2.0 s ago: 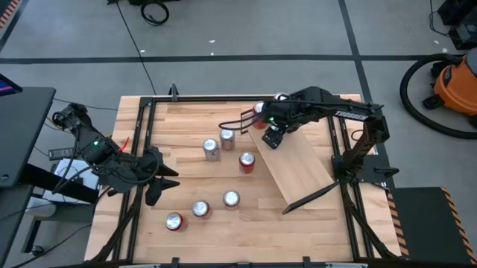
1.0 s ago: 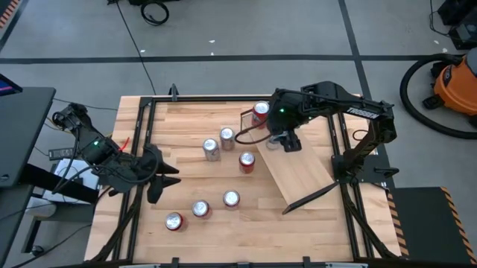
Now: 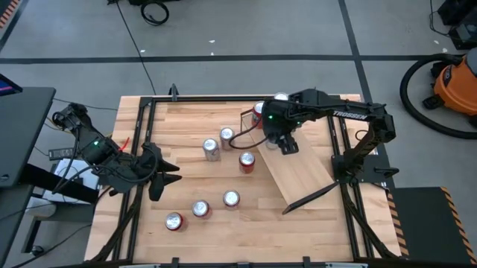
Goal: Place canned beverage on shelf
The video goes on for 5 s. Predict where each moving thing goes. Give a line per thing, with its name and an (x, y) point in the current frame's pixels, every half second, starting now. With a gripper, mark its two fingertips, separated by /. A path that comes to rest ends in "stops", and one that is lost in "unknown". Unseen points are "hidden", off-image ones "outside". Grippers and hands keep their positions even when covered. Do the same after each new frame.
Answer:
robot's right gripper: (276, 143)/(272, 129) (272, 141)/(276, 128) (270, 140)/(273, 124) (272, 142)/(269, 124) (272, 140)/(271, 126) (268, 132)/(276, 121) (267, 133)/(273, 119) (270, 138)/(268, 120) (269, 134)/(270, 122) (267, 127)/(274, 117) (267, 124)/(275, 114)

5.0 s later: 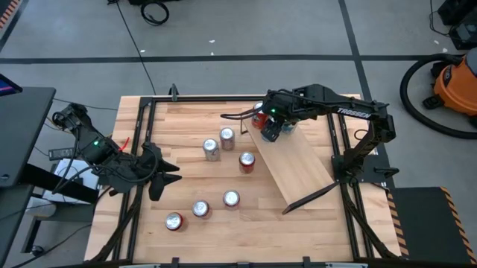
silver and blue can: (271, 130) (274, 129) (274, 129) (274, 129) hidden hidden (274, 129) (274, 129) (276, 129) (280, 128) (281, 128)
robot's left gripper: (180, 169)/(182, 177) (180, 169)/(182, 177) (180, 169)/(182, 177) (180, 169)/(182, 177) (181, 162)/(183, 170) stops
robot's right gripper: (267, 124)/(275, 114) (270, 125)/(278, 115) (269, 128)/(277, 115) (267, 116)/(276, 102) (242, 143)/(243, 128) (240, 164)/(241, 147) (243, 174)/(240, 157) (244, 169)/(241, 151) (250, 171)/(246, 154) (245, 171)/(250, 156) (243, 173)/(248, 158)

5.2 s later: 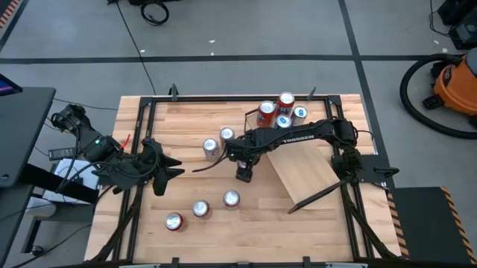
robot's right gripper: (242, 173)/(247, 158) (239, 170)/(249, 158) (237, 174)/(246, 159) (236, 173)/(236, 153) (242, 176)/(236, 159) (243, 176)/(240, 161) (233, 172)/(240, 157) (235, 175)/(236, 157) (240, 175)/(232, 158) (243, 175)/(235, 162) (237, 178)/(240, 162)

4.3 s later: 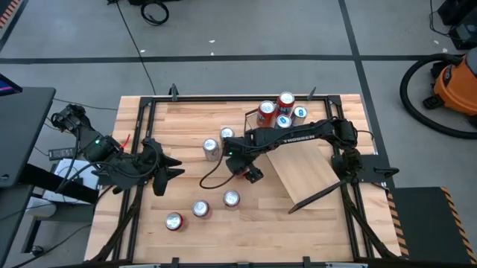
red soda can: (240, 169) (240, 170) (240, 170) (241, 170) (241, 170) (241, 170) (241, 170) (241, 168) (241, 165) (253, 168) (264, 155)
robot's right gripper: (243, 176)/(233, 161) (239, 175)/(238, 160) (237, 179)/(238, 161) (240, 181)/(229, 165) (240, 176)/(235, 163) (237, 177)/(234, 160) (243, 177)/(238, 160) (242, 176)/(239, 162) (241, 170)/(241, 155) (254, 175)/(254, 158) (265, 159)/(267, 140)

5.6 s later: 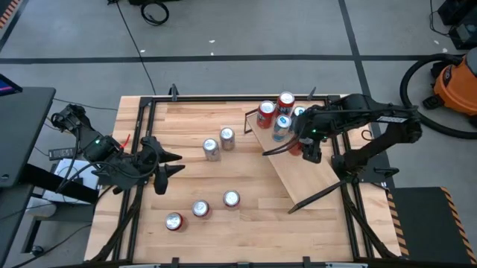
robot's right gripper: (299, 148)/(302, 131) (304, 144)/(308, 128) (304, 145)/(308, 130) (304, 147)/(309, 129) (304, 139)/(310, 121) (311, 153)/(315, 136) (313, 164)/(315, 149) (312, 159)/(313, 150) (309, 161)/(309, 152) (308, 159)/(309, 148) (308, 165)/(309, 155)

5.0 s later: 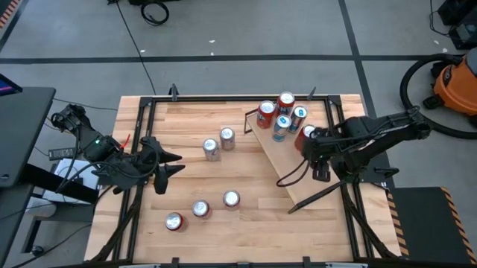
robot's left gripper: (182, 158)/(185, 166) (183, 163)/(186, 171) (189, 158)/(193, 166) (207, 145)/(214, 152) (209, 139)/(222, 148) (210, 140)/(224, 149) (200, 135)/(216, 142) (202, 138)/(219, 144) (207, 145)/(223, 152) (209, 148)/(222, 155) (213, 151)/(220, 163)
robot's right gripper: (308, 165)/(309, 155) (284, 186)/(284, 176) (261, 183)/(262, 173) (264, 167)/(265, 156) (266, 165)/(266, 153) (266, 165)/(265, 153) (263, 163)/(262, 152) (258, 163)/(256, 151) (254, 167)/(252, 155) (254, 167)/(252, 155) (258, 170)/(256, 159)

